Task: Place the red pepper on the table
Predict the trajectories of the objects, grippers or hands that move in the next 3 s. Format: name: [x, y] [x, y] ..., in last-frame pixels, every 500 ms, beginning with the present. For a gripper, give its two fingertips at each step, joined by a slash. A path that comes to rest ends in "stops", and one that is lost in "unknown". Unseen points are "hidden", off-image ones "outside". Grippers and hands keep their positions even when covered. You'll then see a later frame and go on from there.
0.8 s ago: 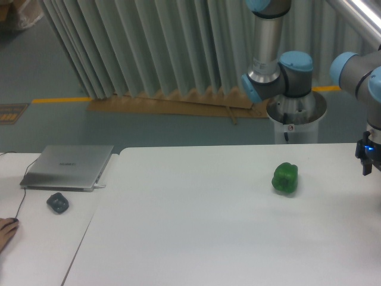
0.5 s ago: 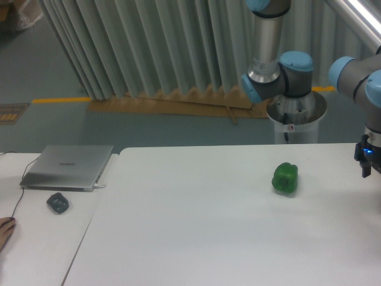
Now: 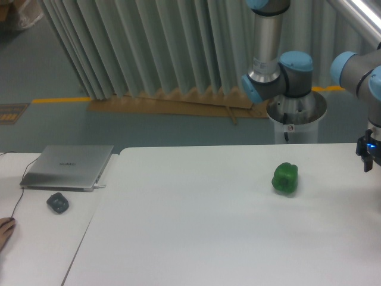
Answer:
gripper: outside/[369, 172] outside/[369, 172] outside/[369, 172] outside/[369, 172] outside outside outside

